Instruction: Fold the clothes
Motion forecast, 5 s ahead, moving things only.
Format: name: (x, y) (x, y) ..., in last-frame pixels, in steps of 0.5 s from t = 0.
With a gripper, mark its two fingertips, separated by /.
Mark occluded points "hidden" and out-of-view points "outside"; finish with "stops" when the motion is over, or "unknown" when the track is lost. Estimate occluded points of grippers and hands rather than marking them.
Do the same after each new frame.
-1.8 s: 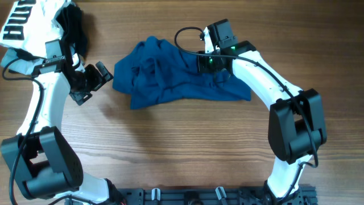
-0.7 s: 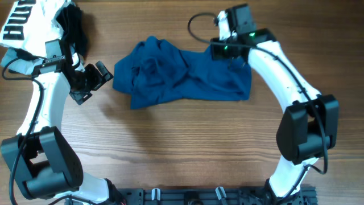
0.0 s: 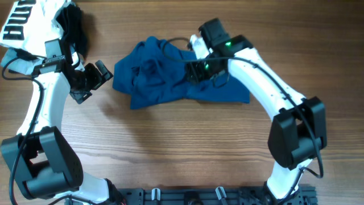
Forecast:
blue shirt: (178, 76) (178, 76) (181, 76) (176, 80) (166, 79) (188, 80) (203, 80) (204, 79) (209, 80) (212, 81) (192, 76)
robot's left gripper: (93, 92)/(112, 76) (112, 79)/(133, 75) (131, 73)/(146, 72) (133, 83)/(133, 83) (118, 74)/(118, 74) (189, 65)/(190, 65) (212, 65)/(236, 68) (127, 46)/(152, 35) (138, 56)/(165, 50) (186, 83)/(205, 94) (136, 67)/(159, 78)
robot's right gripper: (187, 77)/(203, 71) (205, 64)/(226, 60) (205, 65)/(226, 60) (215, 61)/(216, 61) (212, 79)/(212, 79) (212, 73)/(212, 73) (271, 27)/(271, 27) (225, 74)/(237, 75) (247, 92)/(251, 93) (245, 68)/(265, 75) (245, 66)/(266, 73)

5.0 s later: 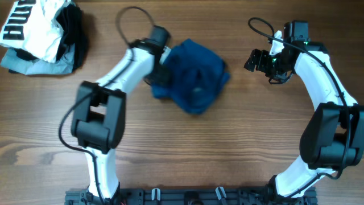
blue shirt: (192, 76) (159, 79) (153, 74) (147, 70) (97, 44) (36, 13) (31, 21) (34, 24) stops
robot's left gripper: (136, 67)/(159, 78) (166, 69)/(187, 87) (158, 83)/(177, 99) (157, 89)/(158, 89) outside (2, 8)/(4, 7) outside (81, 14)/(114, 9) (80, 14)/(114, 9) (32, 31)/(73, 23) (71, 91)/(106, 90)
robot's right gripper: (245, 66)/(266, 73) (245, 66)/(266, 73) (245, 66)/(266, 73) (245, 66)/(267, 73) (245, 66)/(267, 73) (245, 67)/(267, 75) (245, 66)/(267, 73) (259, 21)/(288, 23) stops

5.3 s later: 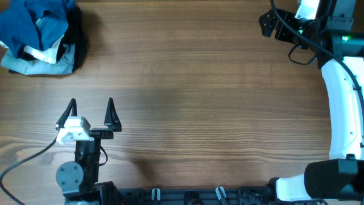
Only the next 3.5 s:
robot's left gripper: (75, 98)/(109, 98) (83, 105)/(114, 104) (88, 110)/(118, 108) stops
robot's right gripper: (260, 20)/(287, 25) (260, 20)/(287, 25) (260, 20)/(287, 25) (263, 2)/(297, 4) (257, 95)/(293, 86) (239, 115)/(268, 101) stops

